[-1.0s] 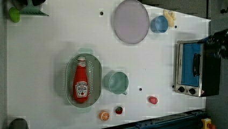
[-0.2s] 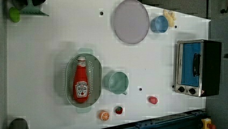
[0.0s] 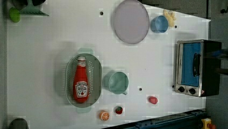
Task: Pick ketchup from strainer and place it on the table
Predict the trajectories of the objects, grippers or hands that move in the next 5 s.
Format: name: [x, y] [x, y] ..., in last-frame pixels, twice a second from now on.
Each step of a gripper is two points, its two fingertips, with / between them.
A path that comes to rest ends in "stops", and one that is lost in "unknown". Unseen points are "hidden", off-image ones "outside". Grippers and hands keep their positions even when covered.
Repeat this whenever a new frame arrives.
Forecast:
red ketchup bottle: [81, 81] [81, 81] [81, 81] [81, 81] [81, 81] [82, 80] [82, 77] [91, 79] [103, 77] [128, 61] [160, 43]
black robot gripper: [206, 56]/[216, 71] [145, 73]/[160, 82] [103, 93]/[114, 98] [84, 94]/[94, 100] [80, 96]/[87, 97] [78, 93]/[84, 94] [76, 90]/[81, 91] [83, 91]/[88, 92] [96, 91]/[101, 92] [121, 73]/[126, 75] [153, 50]/[159, 56]

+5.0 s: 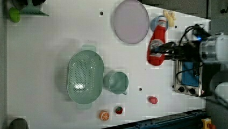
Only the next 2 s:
red ketchup bottle: [158, 43] [180, 42] [174, 56] [158, 61] [150, 64]
black robot gripper: [151, 51]/[157, 56] [175, 47]/[181, 55] [169, 59]/[176, 66] [155, 64]/[162, 71] [149, 65]/[160, 73]

